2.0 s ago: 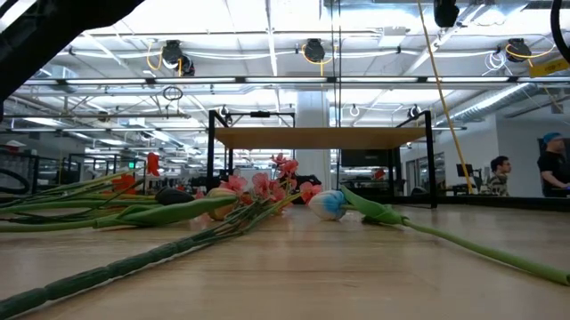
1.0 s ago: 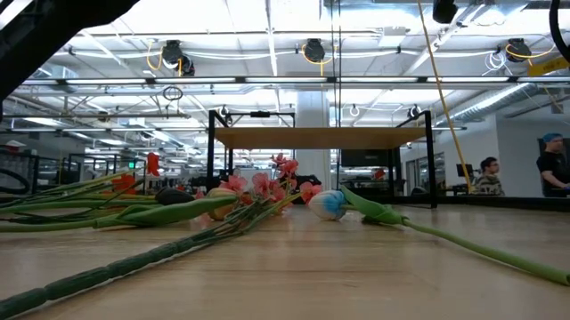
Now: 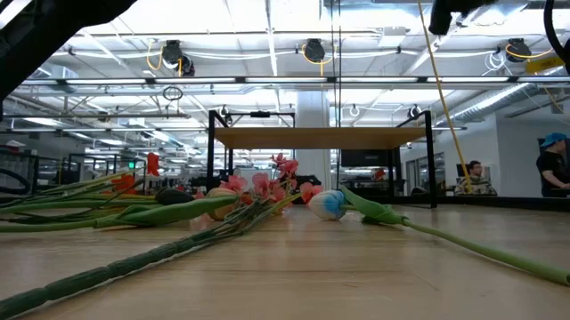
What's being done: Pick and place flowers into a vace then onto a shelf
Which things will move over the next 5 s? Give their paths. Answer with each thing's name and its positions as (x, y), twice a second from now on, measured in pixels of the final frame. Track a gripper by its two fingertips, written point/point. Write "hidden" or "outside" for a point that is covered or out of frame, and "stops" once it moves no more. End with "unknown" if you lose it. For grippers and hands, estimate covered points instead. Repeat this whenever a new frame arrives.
red flower bunch with long leaves: hidden (554, 7) (565, 25) (541, 20) (533, 20) (527, 14) stops

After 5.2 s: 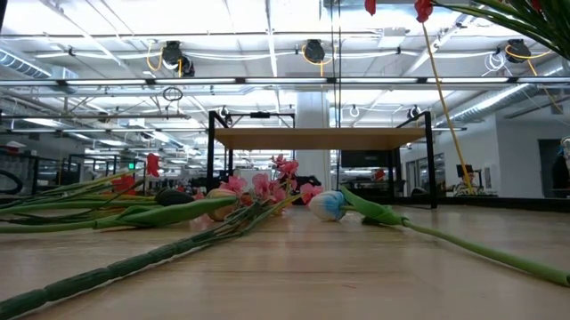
blue and white tulip: (417, 227) (417, 227) (417, 227) (417, 227) (417, 227) (417, 227) (417, 227) (417, 227) (417, 227) (408, 227) (358, 153)
red flower bunch with long leaves: (527, 18) (527, 18) (534, 11) (535, 11) (532, 12) (527, 6) (511, 4) hidden hidden hidden hidden
pink flower sprig with thick dark green stem: (209, 236) (209, 236) (209, 236) (209, 236) (209, 236) (209, 236) (209, 236) (209, 236) (209, 236) (209, 236) (221, 227)
robot's right gripper: outside outside outside outside (450, 115)/(450, 115) (460, 222)/(463, 224) (467, 272)/(501, 289) (464, 285)/(500, 298) outside outside (420, 289)/(420, 289)

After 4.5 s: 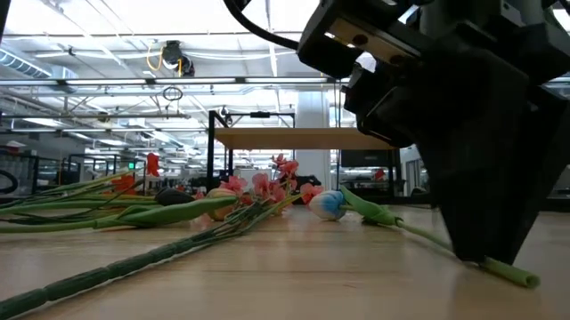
blue and white tulip: (408, 227) (358, 153) (308, 80) (305, 2) hidden hidden hidden hidden hidden hidden hidden
pink flower sprig with thick dark green stem: (209, 236) (221, 227) (233, 218) (240, 213) stops
robot's right gripper: outside (420, 289)/(420, 289) (357, 152)/(357, 152) (308, 29)/(308, 29) outside outside outside outside outside outside outside

